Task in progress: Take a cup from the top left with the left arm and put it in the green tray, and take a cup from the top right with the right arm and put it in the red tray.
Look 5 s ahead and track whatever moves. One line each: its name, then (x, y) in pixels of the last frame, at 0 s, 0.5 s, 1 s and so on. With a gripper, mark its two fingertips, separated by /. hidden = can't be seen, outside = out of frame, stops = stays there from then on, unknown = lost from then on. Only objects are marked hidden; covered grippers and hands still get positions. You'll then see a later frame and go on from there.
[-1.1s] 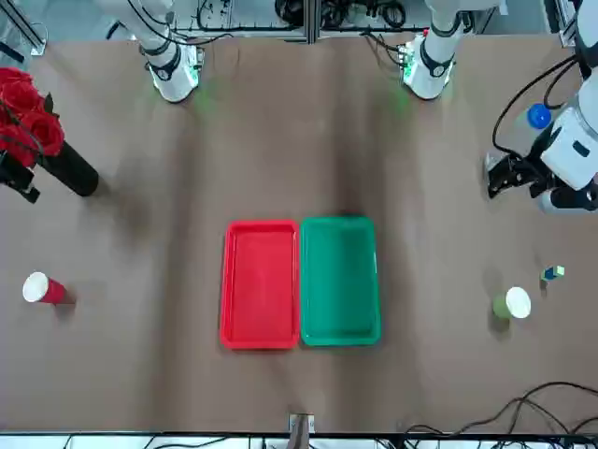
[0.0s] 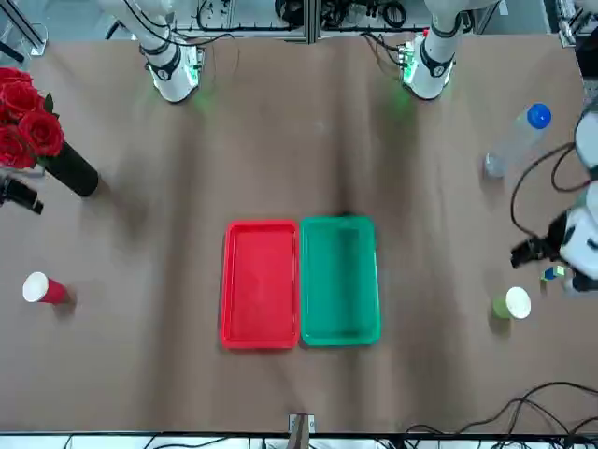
red paper cup: (45, 289) (45, 289) (45, 289) (45, 290) (51, 295) (79, 291) (135, 283) (187, 276) (240, 269) (253, 269) (254, 269)
green paper cup: (512, 304) (512, 304) (512, 304) (512, 304) (513, 303) (503, 298) (451, 286) hidden hidden hidden (345, 278)
left gripper: (43, 205)/(39, 213) (50, 246)/(44, 253) (57, 280)/(50, 288) (62, 285)/(55, 297) (60, 283)/(54, 297) (84, 285)/(79, 297) (138, 288)/(131, 301) (195, 281)/(188, 291) (253, 274)/(245, 282) (264, 274)/(253, 281) (264, 278)/(254, 286)
right gripper: (512, 251)/(514, 268) (504, 279)/(507, 296) (497, 301)/(500, 318) (494, 301)/(497, 316) (497, 299)/(500, 313) (489, 295)/(493, 308) (426, 287)/(430, 299) (382, 283)/(387, 294) (339, 278)/(343, 289) (327, 279)/(332, 290) (334, 279)/(339, 294)

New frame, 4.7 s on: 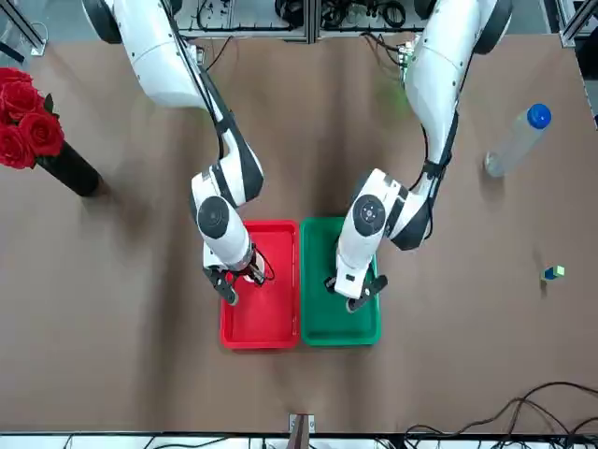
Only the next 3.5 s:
left gripper: (264, 276)/(250, 283) (263, 279)/(256, 289) (190, 256)/(184, 266) (117, 234)/(112, 244) (44, 211)/(40, 221) (50, 191)/(45, 202) (49, 182)/(44, 193) (48, 176)/(43, 187)
right gripper: (326, 280)/(332, 292) (340, 279)/(344, 296) (390, 239)/(394, 257) (440, 198)/(444, 218) (491, 158)/(493, 180) stops

